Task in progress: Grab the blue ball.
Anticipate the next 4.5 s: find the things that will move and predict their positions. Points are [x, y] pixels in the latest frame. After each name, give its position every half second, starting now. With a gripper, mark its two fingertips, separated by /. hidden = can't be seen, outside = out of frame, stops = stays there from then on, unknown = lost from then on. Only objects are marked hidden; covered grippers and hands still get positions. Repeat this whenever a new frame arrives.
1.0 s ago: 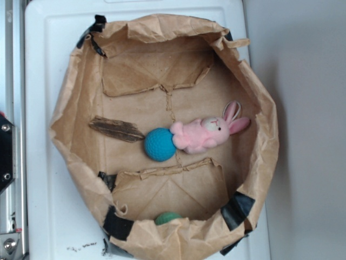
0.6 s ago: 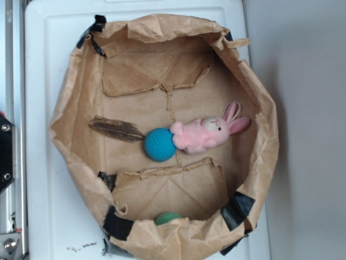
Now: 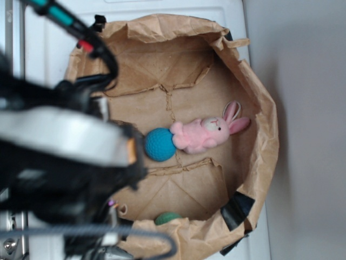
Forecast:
blue ball: [160, 145] [160, 145] [160, 145] [160, 145] [160, 145] [160, 145] [160, 145] hidden [166, 142] [154, 129]
black robot gripper: [105, 113]/[116, 223] [137, 71]/[141, 180] [143, 73]/[146, 178] [156, 73]/[157, 170] [164, 63]/[164, 145] [160, 78]/[160, 155] [153, 101]/[154, 173] [160, 113]/[165, 174] [164, 121]/[163, 166] [151, 110]/[147, 150]

